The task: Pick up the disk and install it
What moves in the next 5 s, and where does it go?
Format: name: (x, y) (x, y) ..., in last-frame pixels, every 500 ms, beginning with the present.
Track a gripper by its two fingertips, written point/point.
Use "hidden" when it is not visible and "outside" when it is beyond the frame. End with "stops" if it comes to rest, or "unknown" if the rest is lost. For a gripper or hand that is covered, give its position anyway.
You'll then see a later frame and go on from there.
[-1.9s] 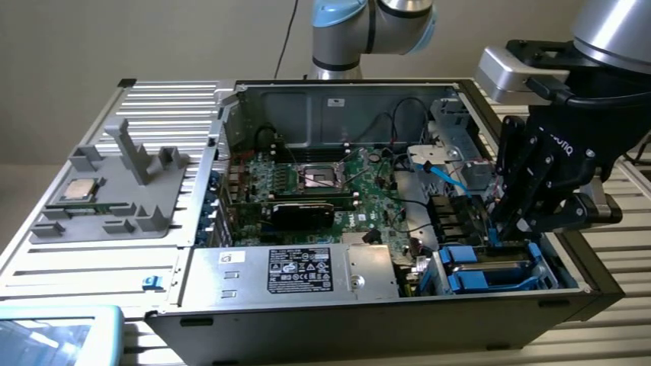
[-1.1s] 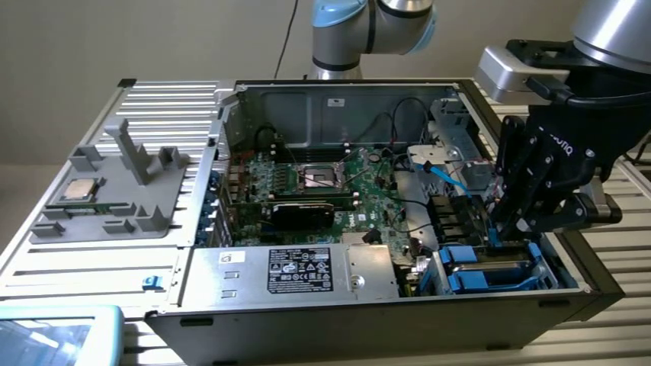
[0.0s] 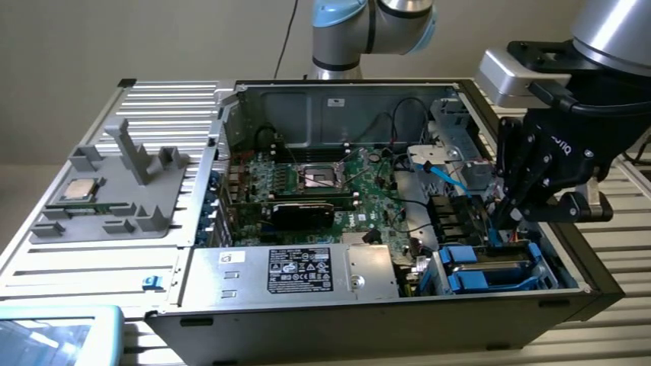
gripper: (503, 222)/(504, 222) (502, 219)/(502, 219) (502, 218)/(503, 218) (503, 217)/(503, 217) (502, 215)/(503, 216) (502, 214)/(502, 215) (502, 214)/(502, 214) (502, 214)/(503, 214) (503, 213)/(503, 213) (501, 210)/(502, 211) (500, 208)/(500, 208)

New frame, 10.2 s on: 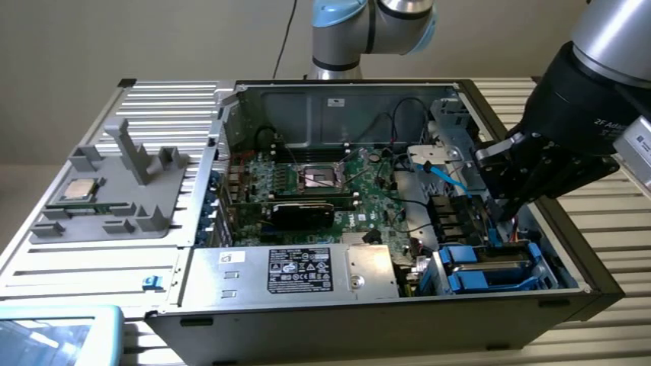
gripper: (500, 212)/(500, 212) (498, 219)/(499, 219) (498, 224)/(499, 224) (498, 232)/(498, 232) (495, 237)/(495, 237) (494, 240)/(494, 239) (498, 237)/(498, 237) (509, 234)/(510, 234) stops

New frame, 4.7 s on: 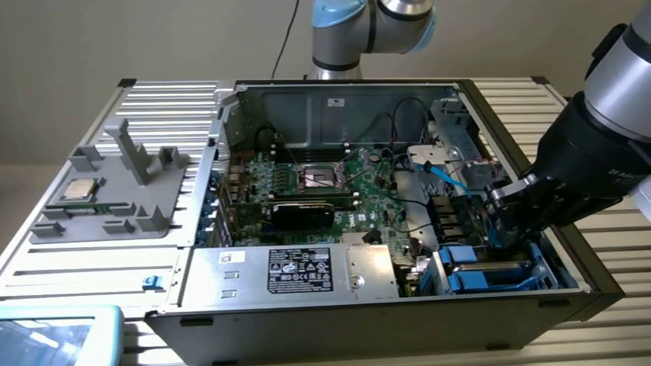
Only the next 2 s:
gripper: (510, 239)/(510, 239) (514, 233)/(515, 233) (521, 228)/(521, 228) (523, 217)/(524, 217) (521, 204)/(522, 204)

